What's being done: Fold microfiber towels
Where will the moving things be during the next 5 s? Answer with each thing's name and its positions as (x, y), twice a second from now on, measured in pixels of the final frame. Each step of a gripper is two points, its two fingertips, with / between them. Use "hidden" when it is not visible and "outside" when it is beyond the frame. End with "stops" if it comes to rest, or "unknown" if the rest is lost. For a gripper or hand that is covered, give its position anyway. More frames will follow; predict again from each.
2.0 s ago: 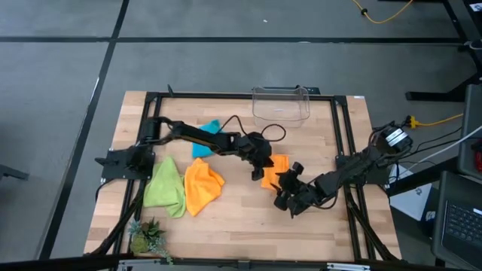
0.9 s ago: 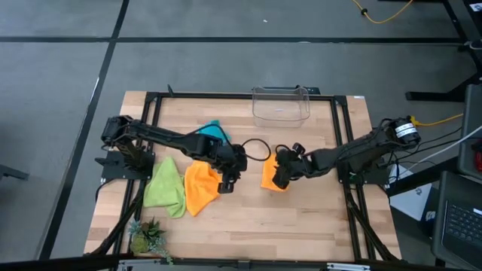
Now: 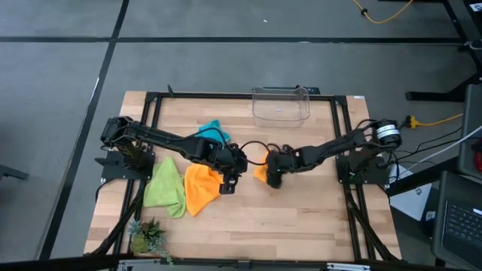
folded orange towel: (269, 167) (267, 160) (268, 160) (268, 160) (268, 159) (268, 159) (268, 159) (267, 158) (268, 157) (272, 149) (278, 116)
robot's right gripper: (270, 170)/(274, 162) (265, 156)/(273, 152) (266, 174)/(268, 164) (274, 177)/(273, 166) (274, 175)/(274, 162) (273, 172)/(272, 159) (272, 169)/(270, 157) (271, 167)/(270, 157) (270, 161)/(270, 160) (273, 153)/(273, 152) (281, 118)/(281, 117)

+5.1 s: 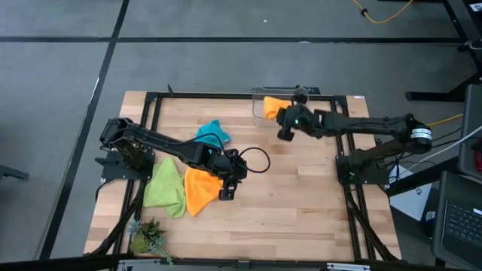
robot's left gripper: (242, 180)/(241, 182) (242, 180)/(242, 182) (242, 180)/(242, 182) (242, 180)/(242, 182) (242, 180)/(242, 182) (242, 180)/(242, 182) (242, 180)/(242, 182) (241, 180)/(241, 183) (210, 171)/(210, 174) (207, 165)/(207, 167) (204, 165)/(204, 167)
robot's right gripper: (280, 111)/(281, 110) (277, 103)/(278, 102) (277, 105)/(278, 104) (276, 110)/(276, 108) (279, 104)/(280, 101) (276, 110)/(279, 98) (272, 109)/(276, 96) (269, 124)/(274, 112) (251, 153)/(253, 140) (230, 150)/(234, 139) (226, 142)/(230, 133)

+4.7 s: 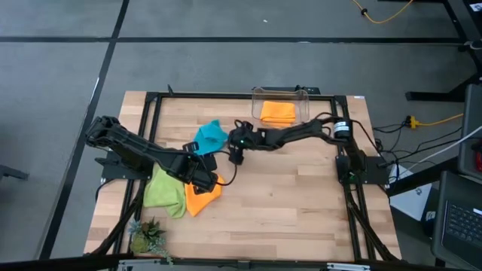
blue towel: (209, 139) (210, 139) (214, 143) (236, 160) (255, 171) (255, 161) (258, 163) (261, 175) (261, 171) (261, 168) (261, 167)
robot's left gripper: (204, 165)/(205, 167) (205, 166)/(205, 168) (212, 166)/(213, 168) (233, 162)/(234, 164) (255, 164)/(255, 167) (256, 167)/(256, 169) (245, 153)/(245, 155) (252, 171)/(252, 173) (261, 164)/(261, 167) (260, 171)/(261, 173) (261, 163)/(262, 167)
robot's right gripper: (228, 147)/(232, 136) (227, 142)/(230, 135) (231, 139)/(231, 139) (250, 149)/(250, 149) (261, 155)/(261, 155) (258, 148)/(258, 148) (265, 162)/(265, 162) (266, 153)/(266, 153) (264, 155)/(264, 155) (264, 150)/(265, 149) (264, 150)/(264, 149)

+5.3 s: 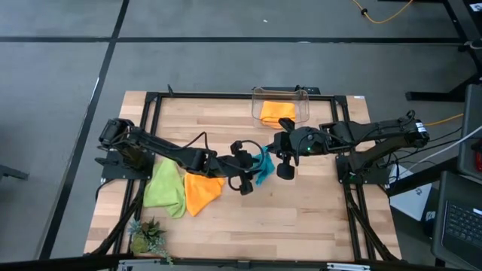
blue towel: (261, 166) (259, 164) (257, 163) (256, 163) (258, 163) (263, 162) (253, 164) (266, 188) (265, 197) (268, 184) (271, 183)
robot's left gripper: (261, 161)/(263, 169) (259, 165)/(262, 172) (248, 170)/(251, 177) (249, 171)/(251, 176) (247, 169)/(247, 170) (236, 157)/(236, 157) (231, 145)/(231, 145) (234, 178)/(234, 178) (229, 180)/(229, 180) (238, 163)/(238, 163) (237, 169)/(237, 169)
robot's right gripper: (264, 150)/(264, 149) (262, 149)/(262, 148) (263, 149)/(263, 149) (263, 149)/(263, 149) (268, 151)/(268, 150) (291, 153)/(291, 152) (293, 160)/(293, 159) (306, 189)/(306, 188) (303, 184)/(303, 184) (296, 155)/(297, 155) (300, 165)/(300, 164)

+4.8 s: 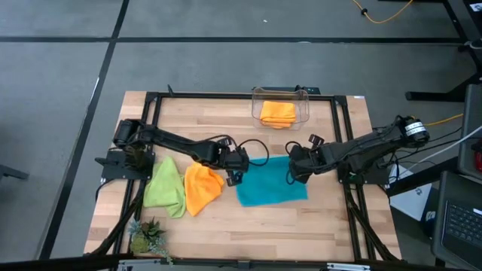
blue towel: (270, 181) (271, 185) (271, 188) (273, 189) (274, 190) (274, 190) (273, 186) (263, 192) (260, 187) stops
robot's left gripper: (238, 163)/(238, 163) (237, 183)/(237, 183) (241, 202)/(241, 202) (240, 201)/(241, 207) (239, 178)/(240, 187) (229, 158)/(231, 166) stops
robot's right gripper: (300, 156)/(300, 156) (302, 178)/(302, 178) (305, 194)/(305, 193) (309, 206)/(310, 199) (294, 201)/(297, 193) (270, 183)/(274, 177) (262, 181)/(267, 176) (252, 191)/(252, 184) (251, 192)/(248, 187) (245, 178)/(247, 172) (254, 176)/(258, 172)

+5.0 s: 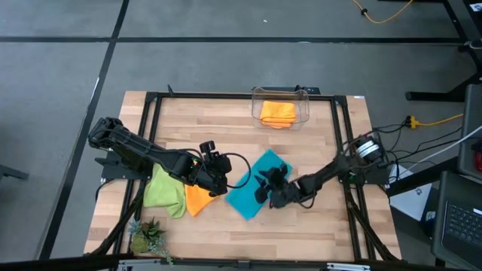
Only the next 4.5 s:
blue towel: (259, 184) (257, 184) (251, 191) stops
robot's left gripper: (227, 159)/(229, 167) (227, 159)/(229, 167) (227, 159)/(229, 167) (227, 161)/(229, 169) (239, 195)/(239, 203) (247, 217)/(244, 229) (245, 219)/(241, 231) (241, 216)/(238, 228) (239, 213)/(236, 225) (237, 213)/(235, 220)
robot's right gripper: (254, 176)/(258, 172) (251, 179)/(255, 174) (241, 188)/(242, 182) (258, 193)/(258, 187) (271, 215)/(270, 208) (271, 225)/(269, 217) (270, 232)/(265, 218) (268, 227)/(264, 214) (268, 227)/(264, 214) (267, 222)/(265, 215)

